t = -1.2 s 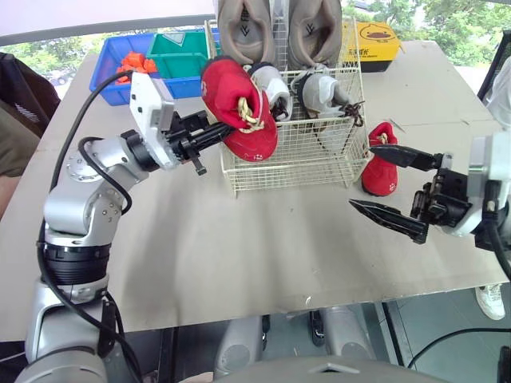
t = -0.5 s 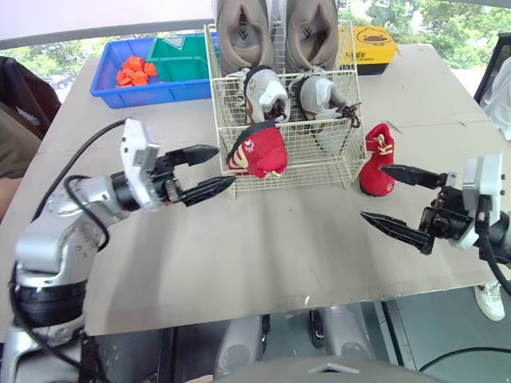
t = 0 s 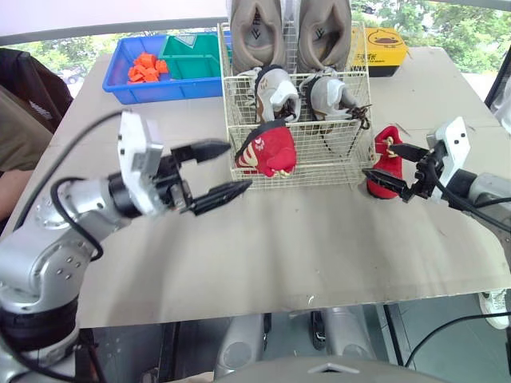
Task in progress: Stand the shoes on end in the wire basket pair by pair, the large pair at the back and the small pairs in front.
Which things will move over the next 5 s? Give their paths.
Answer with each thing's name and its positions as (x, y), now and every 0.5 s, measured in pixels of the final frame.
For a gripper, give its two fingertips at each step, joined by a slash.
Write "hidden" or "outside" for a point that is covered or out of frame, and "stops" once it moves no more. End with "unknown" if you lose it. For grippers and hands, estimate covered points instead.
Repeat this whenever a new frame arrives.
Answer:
small red shoe: (267, 149) (279, 148) (269, 142) (261, 152) (256, 157) (261, 155) (272, 149) (275, 148) (272, 147) (275, 146) (271, 146)
small red shoe: (386, 164) (385, 164) (385, 164) (378, 162) (373, 161) (375, 160) (381, 159) (376, 161) (375, 158) (389, 127) (368, 63)
white wire basket: (298, 117) (296, 117) (295, 118) (284, 121) (278, 123) (276, 120) (276, 117) (275, 116) (272, 114) (277, 113) (271, 113)
left gripper: (232, 145)/(252, 182) (258, 128)/(278, 167) (252, 141)/(258, 148) (243, 154)/(248, 162) (218, 173)/(232, 188) (216, 189)/(237, 215) (237, 200)/(260, 238) (242, 203)/(267, 242) (251, 199)/(275, 242) (246, 193)/(271, 232) (246, 189)/(271, 226)
right gripper: (388, 147)/(362, 170) (368, 156)/(352, 207) (369, 154)/(350, 203) (364, 152)/(347, 200) (371, 153)/(352, 193) (373, 150)/(359, 176) (369, 143)/(365, 152) (370, 133)/(370, 138) (372, 151)/(371, 156) (391, 121)/(389, 126) (374, 60)/(368, 64)

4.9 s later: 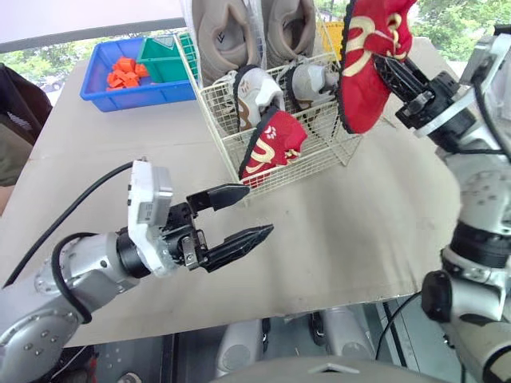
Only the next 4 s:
small red shoe: (271, 146) (270, 146) (269, 149) (265, 153) (254, 158) (253, 156) (252, 155) (239, 154) (227, 153)
small red shoe: (374, 57) (347, 85) (334, 111) (320, 135) (307, 147) (305, 147) (304, 146) (293, 148) (282, 149)
left gripper: (250, 188)/(274, 227) (231, 191)/(260, 224) (226, 191)/(256, 223) (221, 191)/(252, 222) (219, 190)/(248, 220) (215, 185)/(244, 213) (217, 189)/(245, 216) (211, 194)/(240, 220) (206, 199)/(235, 225)
right gripper: (378, 53)/(372, 57) (360, 84)/(352, 89) (346, 113)/(340, 119) (331, 139)/(327, 146) (322, 154)/(314, 165) (325, 158)/(307, 184) (289, 157)/(287, 166) (309, 142)/(301, 171) (328, 127)/(315, 176)

